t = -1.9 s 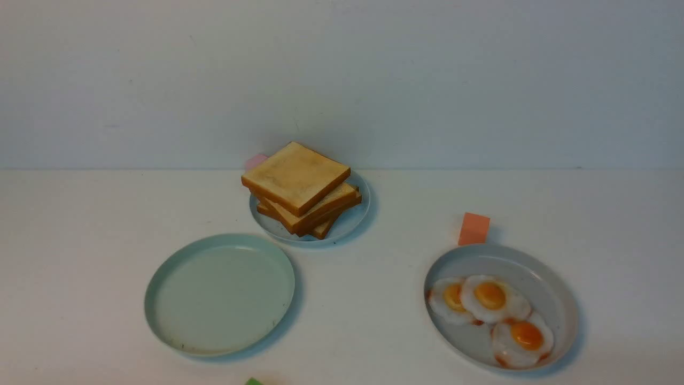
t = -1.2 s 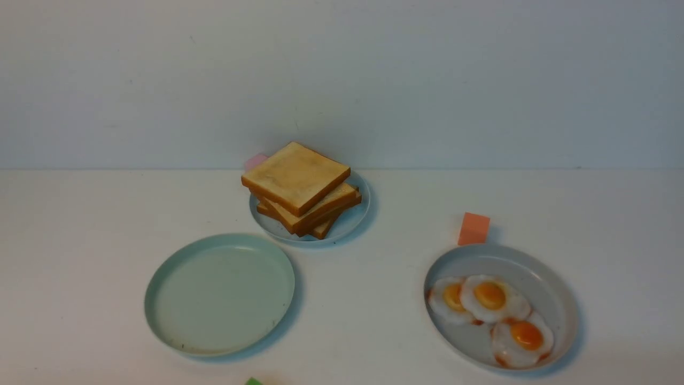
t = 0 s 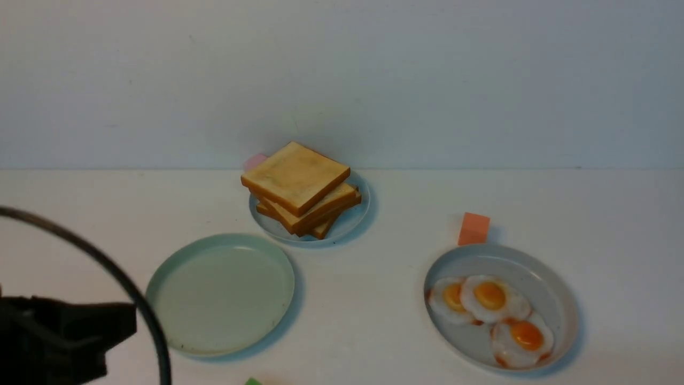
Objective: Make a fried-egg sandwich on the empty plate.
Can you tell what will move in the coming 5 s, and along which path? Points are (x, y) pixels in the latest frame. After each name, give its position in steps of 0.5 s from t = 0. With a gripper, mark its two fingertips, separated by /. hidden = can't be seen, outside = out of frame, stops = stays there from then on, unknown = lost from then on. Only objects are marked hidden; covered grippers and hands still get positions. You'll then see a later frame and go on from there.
toast slice: (296, 178) (296, 178) (296, 178) (296, 178) (295, 178) (269, 165) (227, 221) (214, 273) (218, 289) (220, 294) (220, 294)
robot's left gripper: (119, 321)/(127, 321) (207, 302)/(207, 302) (298, 244)/(298, 244) (298, 179)/(320, 188) (303, 186)/(319, 194) (301, 129)/(303, 129) (223, 258)/(224, 259) (234, 278)/(236, 280) (225, 277)/(250, 292) (140, 223)/(140, 223) outside
robot's right gripper: outside outside outside (676, 352)/(677, 351) (672, 327)/(673, 326) (671, 326)/(673, 324) (672, 326)/(675, 323) (672, 327)/(676, 322) (670, 328)/(675, 322) (545, 296)/(553, 292) (500, 308)/(519, 284)

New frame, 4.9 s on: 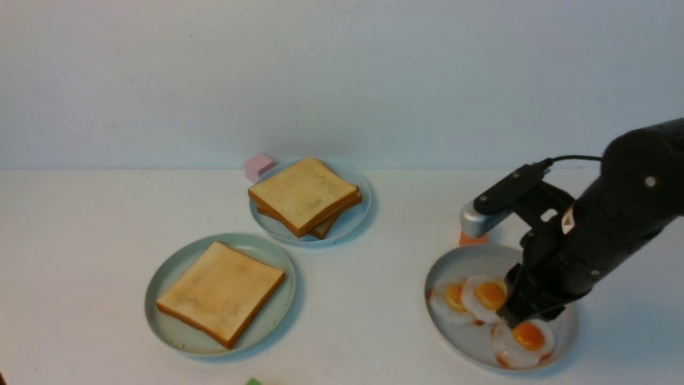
fried egg: (495, 298) (495, 298) (495, 295) (501, 291) (504, 290) (504, 291) (505, 290) (506, 282) (507, 273) (506, 255) (418, 253)
robot's right gripper: (510, 314)/(525, 298) (486, 331)/(506, 284) (483, 324)/(496, 288) (495, 306)/(508, 267) (493, 271)/(493, 270) (492, 306)/(506, 278) (490, 321)/(505, 282) (495, 308)/(504, 278) (504, 271)/(505, 267) (509, 254)/(511, 249) (328, 221)/(331, 215)

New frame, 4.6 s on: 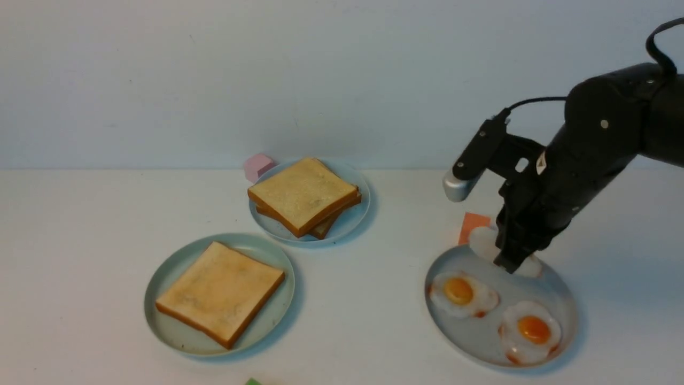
fried egg: (506, 251) (396, 254) (286, 257) (234, 260) (231, 268) (230, 290) stops
robot's left gripper: outside outside outside outside outside outside (54, 368)/(54, 368) (256, 246)/(256, 246) (318, 187)/(335, 199) (317, 200)/(337, 215) (324, 197)/(324, 197)
robot's right gripper: (503, 247)/(506, 242) (277, 225)/(280, 220) (240, 241)/(243, 235) (231, 245)/(233, 240) (229, 256)/(232, 250) (197, 308)/(229, 272) (262, 186)/(277, 172) (503, 233)/(503, 233) (675, 337)/(676, 337) outside (682, 316)/(683, 314)

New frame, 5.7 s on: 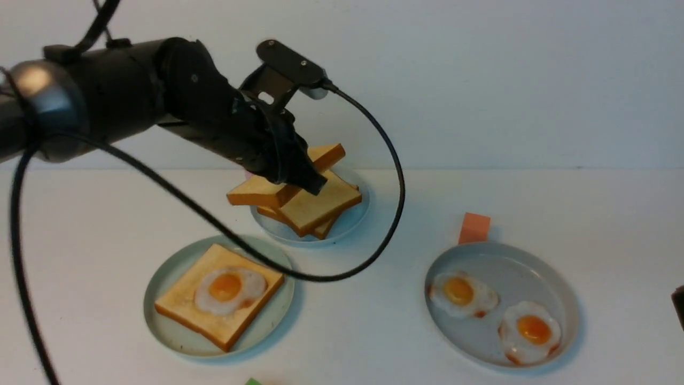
toast slice: (286, 175) (222, 264) (224, 276) stops
robot's left gripper: (306, 169)/(306, 169) (244, 264)/(244, 264) (248, 283)/(248, 283) (239, 270)/(255, 286) (157, 230)/(157, 230) (42, 374)/(42, 374) outside stops
robot's right gripper: (683, 312)/outside (663, 251)/(666, 248) (665, 264)/(668, 261) (663, 267)/(667, 262) (662, 267)/(668, 262) (661, 269)/(669, 262) (683, 255)/outside outside outside outside outside

